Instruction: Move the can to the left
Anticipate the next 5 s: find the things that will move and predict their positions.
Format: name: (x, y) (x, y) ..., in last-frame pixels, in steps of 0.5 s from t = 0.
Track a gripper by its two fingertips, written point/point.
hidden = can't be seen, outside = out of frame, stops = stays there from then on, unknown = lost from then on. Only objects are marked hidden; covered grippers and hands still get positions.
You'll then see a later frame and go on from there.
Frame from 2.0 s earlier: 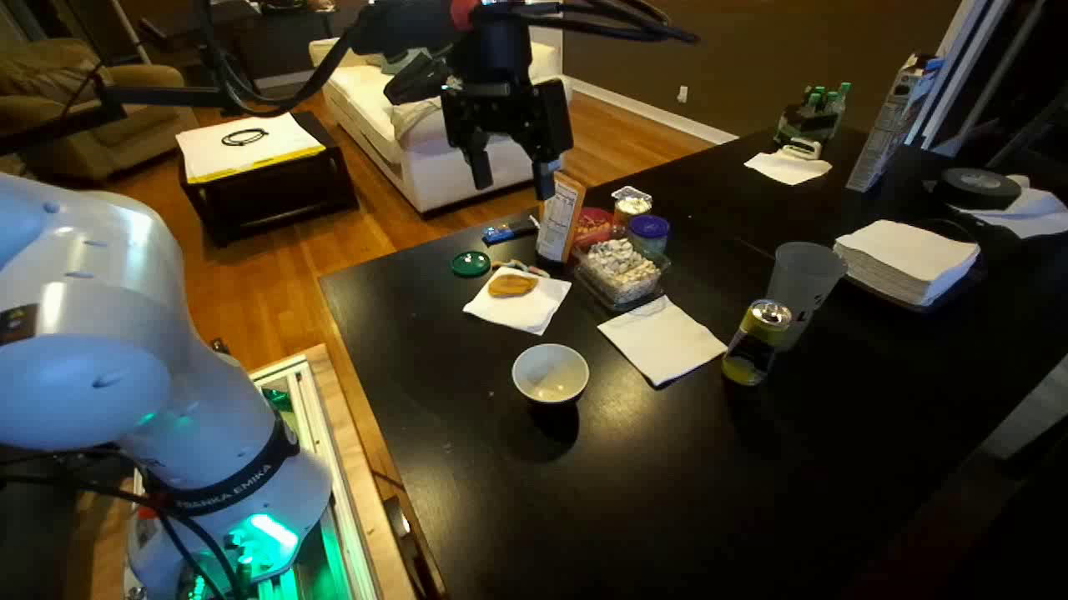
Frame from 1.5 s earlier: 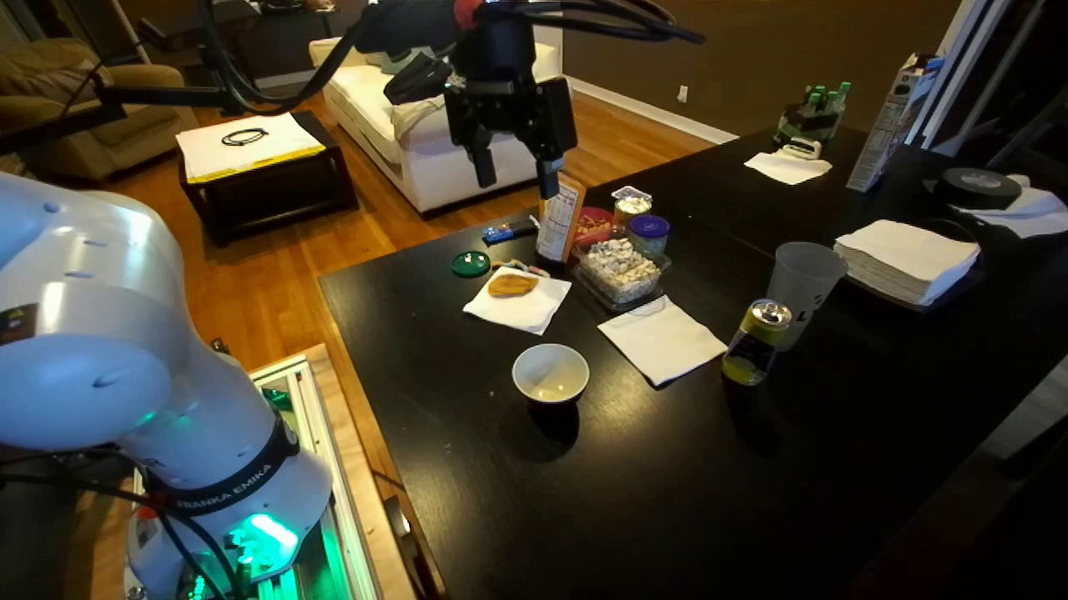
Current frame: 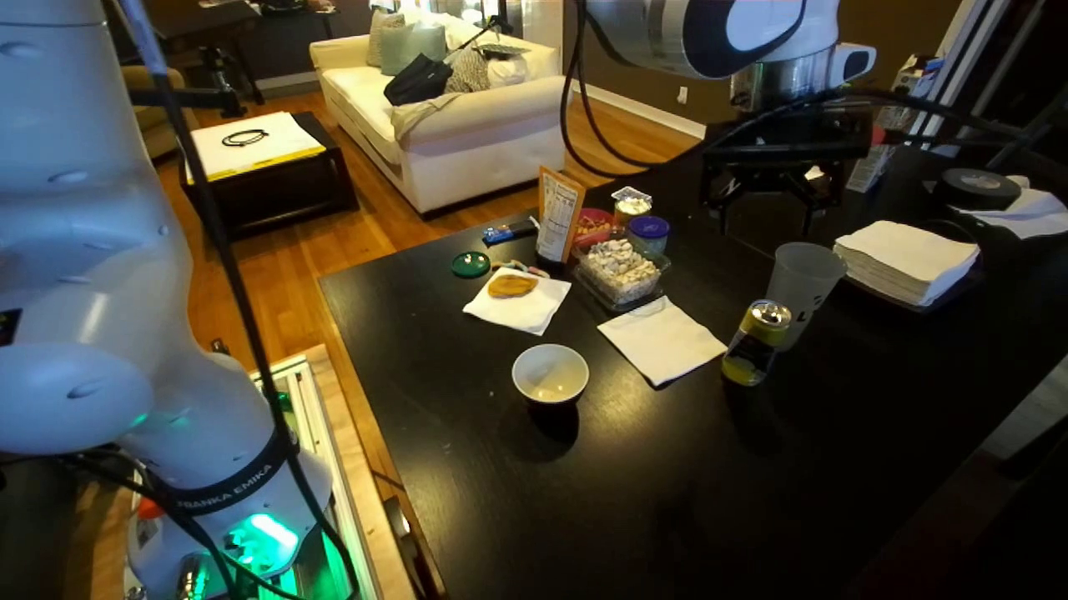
yellow and black can: (756, 343) (756, 343) (756, 343) (756, 343) (759, 343) (761, 345) (761, 345) (761, 345) (762, 344) (762, 340) (749, 316)
gripper: (803, 231)/(728, 231) (803, 253)/(731, 250) (795, 283)/(727, 274) (808, 300)/(741, 291) (820, 323)/(752, 311) (812, 328)/(747, 313) (799, 329)/(746, 316) (801, 334)/(745, 321) (792, 338)/(750, 327) (787, 338)/(750, 328) (785, 312)/(746, 303)

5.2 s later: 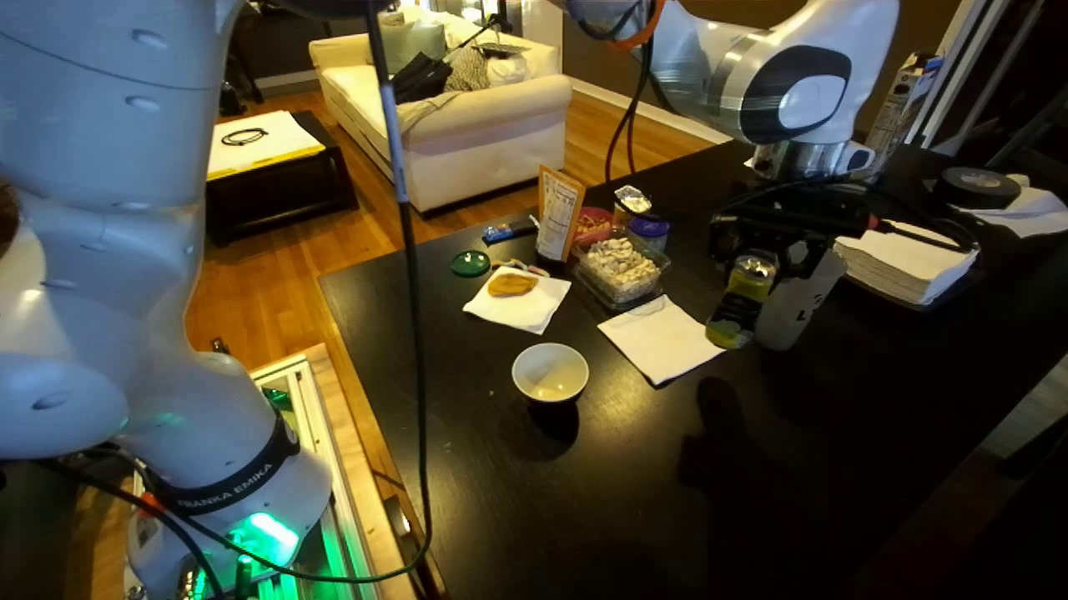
yellow and black can: (741, 300) (660, 246) (651, 210) (669, 182) (686, 181) (688, 201) (685, 209) (683, 216) (693, 230) (695, 240) (696, 251)
gripper: (766, 295)/(727, 287) (677, 233)/(644, 231) (669, 199)/(637, 199) (692, 159)/(659, 161) (706, 170)/(675, 171) (702, 194)/(674, 195) (705, 194)/(677, 195) (700, 205)/(671, 206) (709, 218)/(680, 220) (715, 232)/(686, 232) (719, 241)/(685, 240)

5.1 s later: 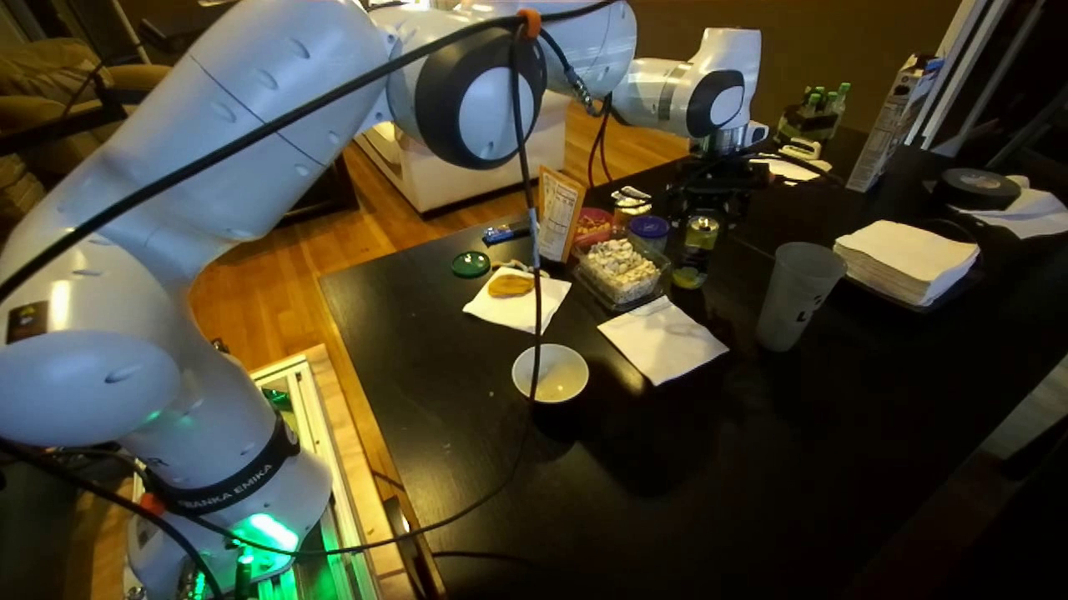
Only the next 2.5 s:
gripper: (722, 238)/(681, 237) (721, 219)/(673, 217) (747, 206)/(696, 200) (717, 226)/(672, 212) (662, 275)/(625, 254) (579, 292)/(546, 268)

